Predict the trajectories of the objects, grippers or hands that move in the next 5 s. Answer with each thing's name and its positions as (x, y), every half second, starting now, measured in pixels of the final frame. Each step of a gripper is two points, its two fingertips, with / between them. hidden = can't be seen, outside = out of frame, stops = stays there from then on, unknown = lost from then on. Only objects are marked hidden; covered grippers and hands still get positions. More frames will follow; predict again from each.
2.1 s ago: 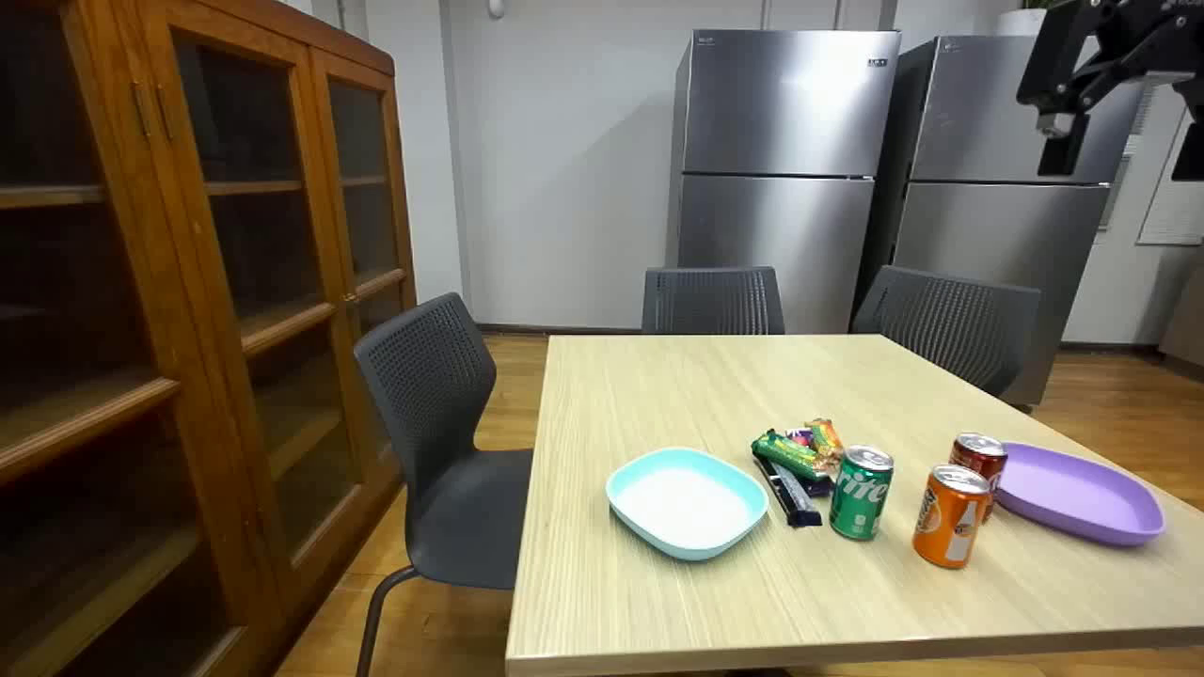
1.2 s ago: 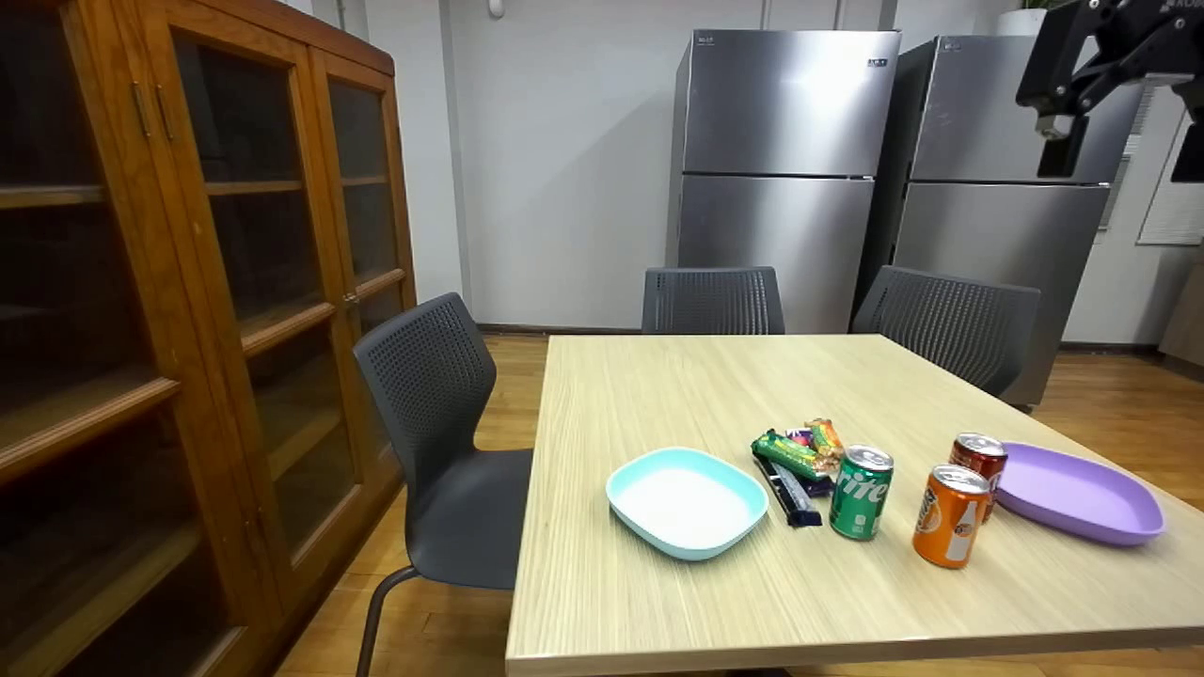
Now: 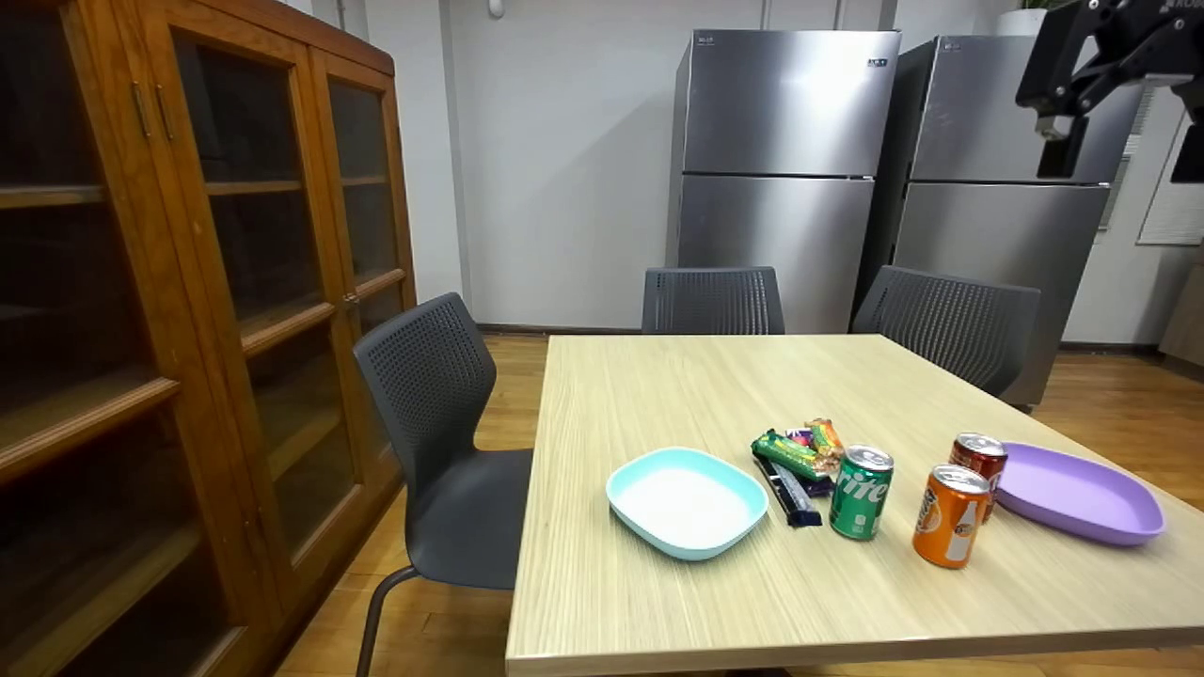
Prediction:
gripper: (1181, 182)/(1062, 179) (1148, 197)/(1035, 194) (1125, 232)/(1020, 229) (1122, 267)/(1021, 264) (1116, 313)/(1018, 308) (1087, 356)/(991, 348) (1079, 385)/(985, 374) (1063, 412)/(973, 401) (1045, 434)/(959, 425) (1033, 448)/(950, 440) (1029, 461)/(947, 454)

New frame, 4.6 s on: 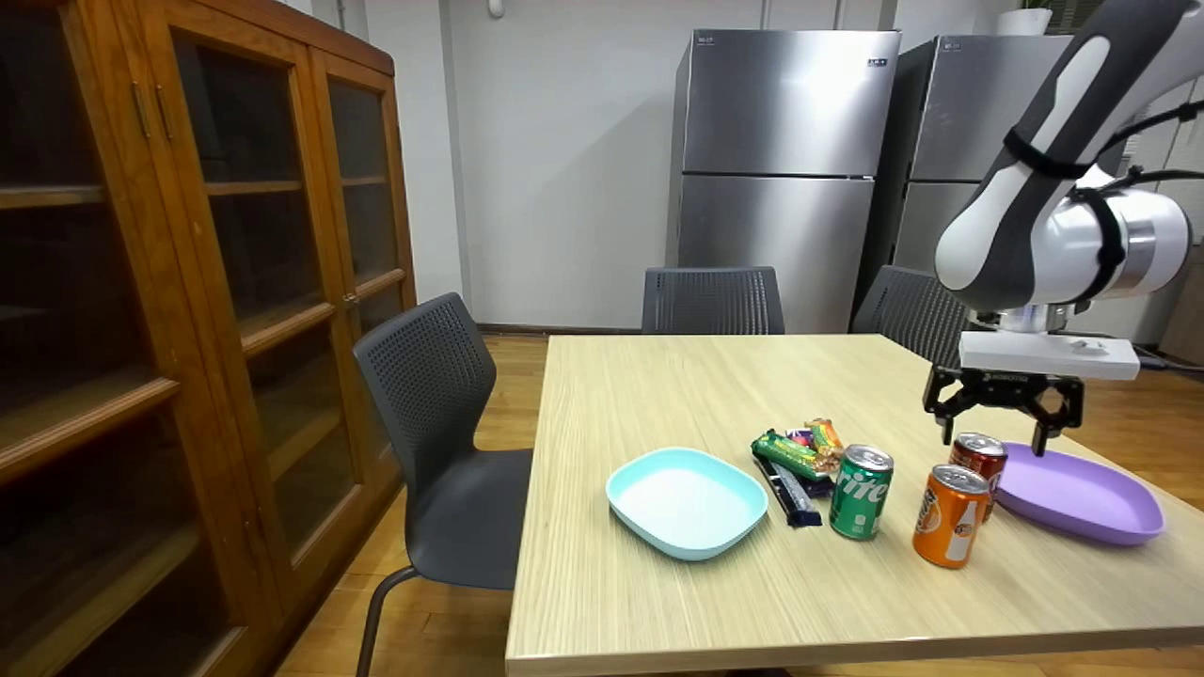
red soda can: (971, 480) (974, 479) (974, 475) (963, 447) (978, 403) (1039, 396) (1077, 407) (1087, 424) (1093, 439) (1095, 449) (1095, 455)
gripper: (1032, 451)/(950, 443) (1028, 462)/(947, 456) (1006, 465)/(952, 461) (990, 434)/(938, 430) (1008, 393)/(956, 387) (1077, 390)/(1019, 380) (1121, 401)/(1061, 389) (1123, 421)/(1064, 408) (1129, 437)/(1070, 424) (1134, 444)/(1075, 432) (1148, 438)/(1063, 421)

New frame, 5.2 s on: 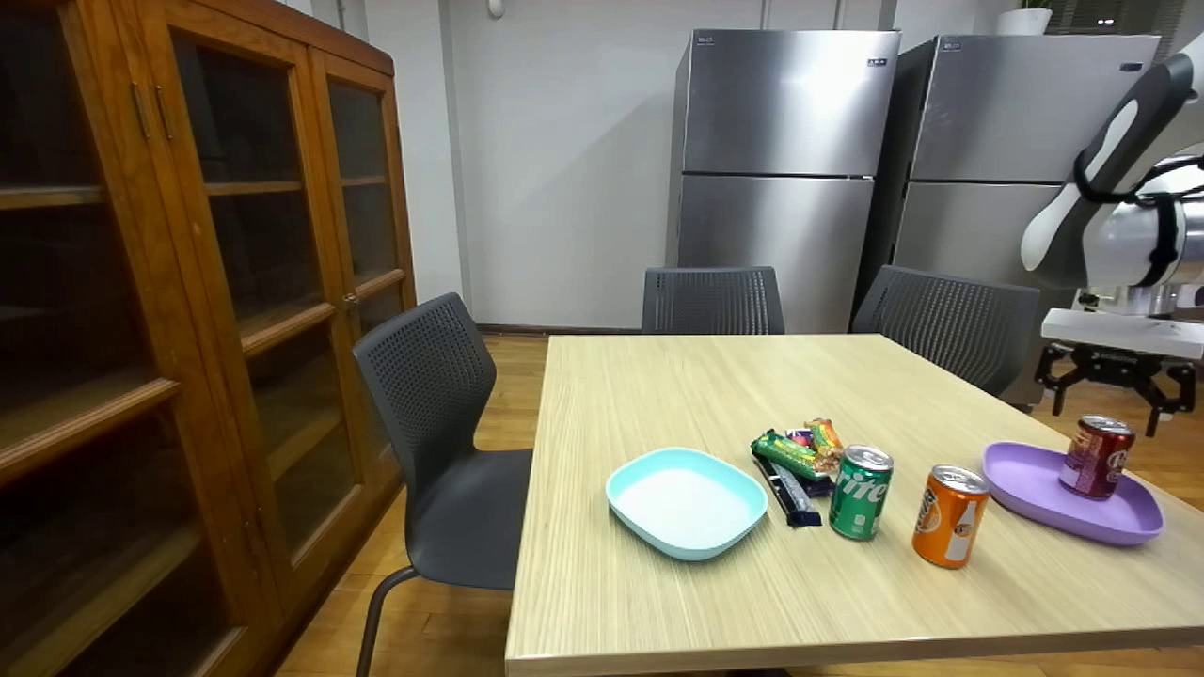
gripper: (1148, 432)/(1062, 415) (1138, 405)/(1051, 388) (1111, 395)/(1022, 378) (1079, 404)/(984, 386) (1081, 435)/(978, 421) (1081, 433)/(977, 419) (1051, 465)/(951, 449) (1034, 491)/(938, 476) (1013, 499)/(922, 484) (1002, 503)/(914, 489) (982, 505)/(924, 496)

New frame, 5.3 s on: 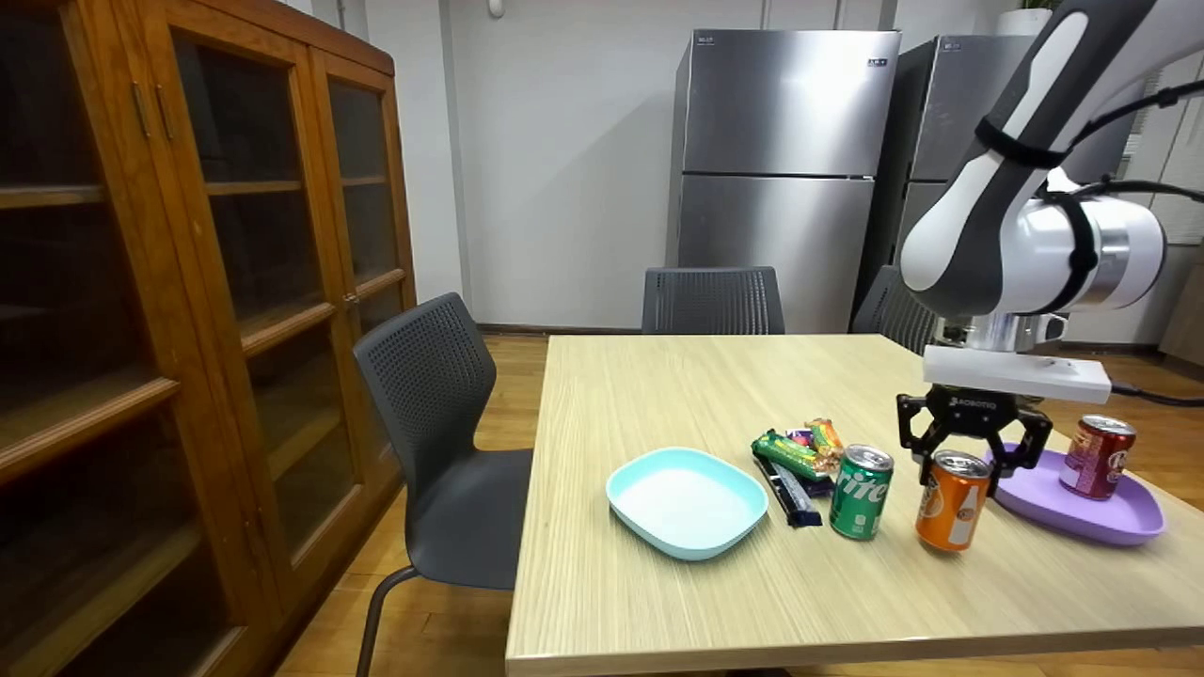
orange soda can: (952, 502) (975, 452) (1006, 432) (1015, 431) (1001, 429) (1006, 423) (1019, 423) (1026, 431) (1023, 441) stops
gripper: (984, 493)/(926, 484) (1009, 446)/(951, 434) (1044, 430)/(986, 414) (1052, 429)/(997, 414) (1034, 428)/(983, 415) (1037, 420)/(988, 408) (1054, 420)/(1004, 407) (1060, 429)/(1009, 416) (1055, 438)/(1004, 425) (1070, 431)/(997, 414) (1072, 400)/(995, 383)

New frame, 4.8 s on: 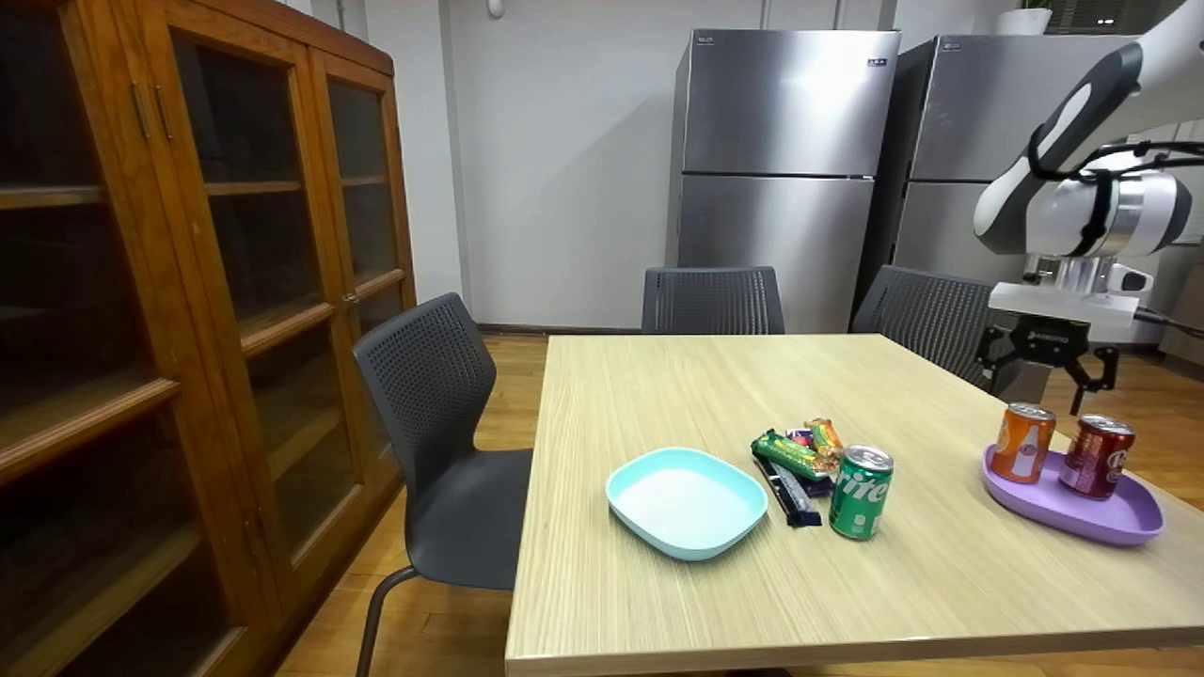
green Sprite can: (860, 493) (860, 493) (860, 493) (860, 493) (860, 493) (860, 493) (860, 493) (860, 489) (862, 478) (863, 467) (914, 449)
gripper: (1073, 413)/(996, 396) (1063, 395)/(984, 379) (1025, 419)/(941, 404) (980, 447)/(893, 433) (950, 457)/(865, 447) (936, 466)/(855, 458) (924, 471)/(846, 465) (909, 470)/(835, 466) (887, 472)/(840, 470) (891, 452)/(844, 449) (936, 428)/(887, 424)

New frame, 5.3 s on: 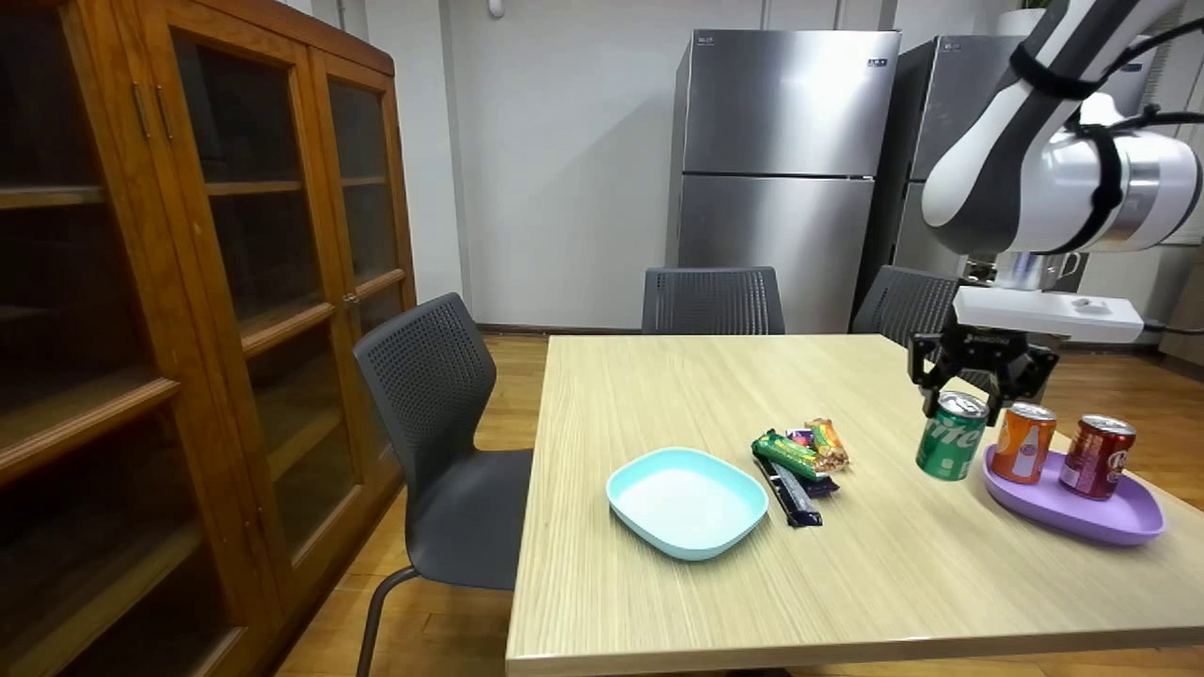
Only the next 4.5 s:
green Sprite can: (950, 436) (1015, 433) (1071, 434) (1095, 446) (1089, 458) (1075, 470) stops
gripper: (984, 421)/(931, 415) (1056, 417)/(998, 408) (1117, 420)/(1053, 409) (1139, 433)/(1074, 421) (1130, 445)/(1068, 433) (1111, 458)/(1051, 447) (1123, 452)/(1039, 436) (1115, 424)/(1027, 409) (1075, 406)/(990, 395) (1012, 405)/(933, 400)

